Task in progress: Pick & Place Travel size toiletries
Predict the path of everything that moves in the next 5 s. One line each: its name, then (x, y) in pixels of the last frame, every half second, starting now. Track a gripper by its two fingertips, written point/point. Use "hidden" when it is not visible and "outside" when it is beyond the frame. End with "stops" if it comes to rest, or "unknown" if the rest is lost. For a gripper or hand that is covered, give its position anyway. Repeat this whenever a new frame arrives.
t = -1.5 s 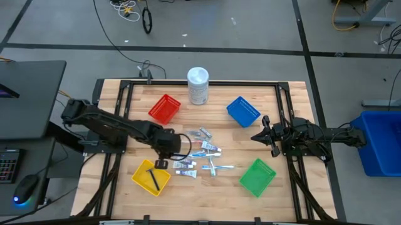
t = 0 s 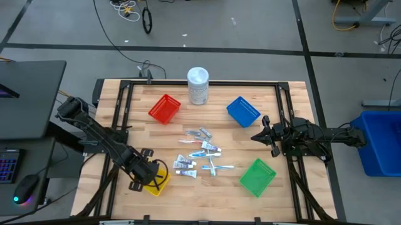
robot's left gripper: (148, 174)/(148, 176) (151, 171)/(150, 177) (152, 171)/(150, 179) (168, 162)/(167, 169) (178, 153)/(177, 159) (187, 141)/(187, 147) (190, 134)/(190, 140) (187, 138)/(187, 144) (183, 136)/(184, 146) stops

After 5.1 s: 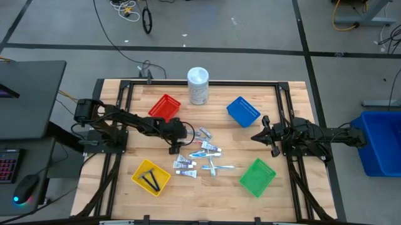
wrapped pink toothbrush: (192, 141) (192, 141) (192, 141) (193, 140) (194, 140) (195, 137) (195, 137) (195, 137) (195, 137) (193, 134) (189, 127)
robot's left gripper: (184, 135)/(184, 144) (185, 138)/(185, 146) (185, 142)/(185, 147) (185, 144)/(186, 147) (186, 145)/(187, 148) (189, 142)/(189, 145) (187, 142)/(187, 145) (184, 144)/(184, 147) (184, 142)/(184, 146) (183, 142)/(183, 145) (178, 132)/(178, 135)

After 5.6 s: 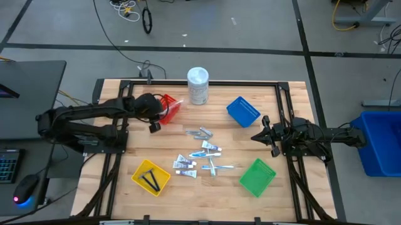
robot's left gripper: (162, 112)/(163, 115) (159, 104)/(160, 107) (161, 107)/(161, 111) (160, 107)/(161, 112) (159, 103)/(161, 111) (167, 113)/(168, 119) (174, 127)/(174, 130) (177, 137)/(177, 139) (176, 138)/(175, 139) (167, 139)/(167, 140) (162, 140)/(162, 140)

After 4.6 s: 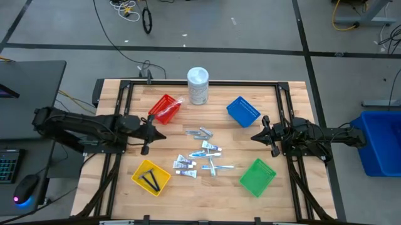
robot's left gripper: (166, 138)/(166, 138) (161, 140)/(161, 140) (161, 141)/(161, 142) (168, 139)/(168, 139) (178, 136)/(178, 137) (188, 129)/(188, 133) (190, 128)/(190, 135) stops

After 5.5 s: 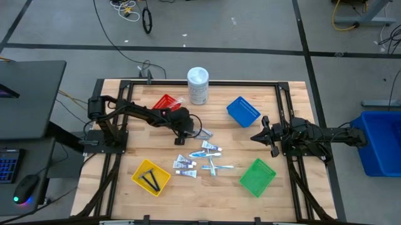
silver nail clipper: (193, 133) (193, 133) (193, 133) (193, 134) (193, 134) (194, 132) (196, 130) (199, 129) (202, 129) (206, 127) (209, 124)
robot's left gripper: (192, 129)/(191, 136) (191, 131)/(190, 138) (191, 133)/(190, 137) (191, 133)/(190, 136) (190, 133)/(190, 136) (191, 132)/(191, 135) (194, 130)/(194, 132) (197, 127)/(196, 129) (197, 129)/(197, 131) (205, 127)/(204, 130) (208, 126)/(207, 128)

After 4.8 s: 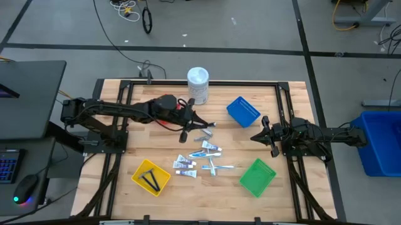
robot's right gripper: (251, 139)/(251, 138) (251, 139)/(251, 138) (252, 127)/(252, 127) (256, 115)/(256, 115) (252, 111)/(252, 111) (244, 108)/(244, 107) (235, 113)/(235, 109) (230, 118)/(230, 105) (217, 118)/(218, 105) (213, 121)/(214, 110) (213, 120)/(213, 114)

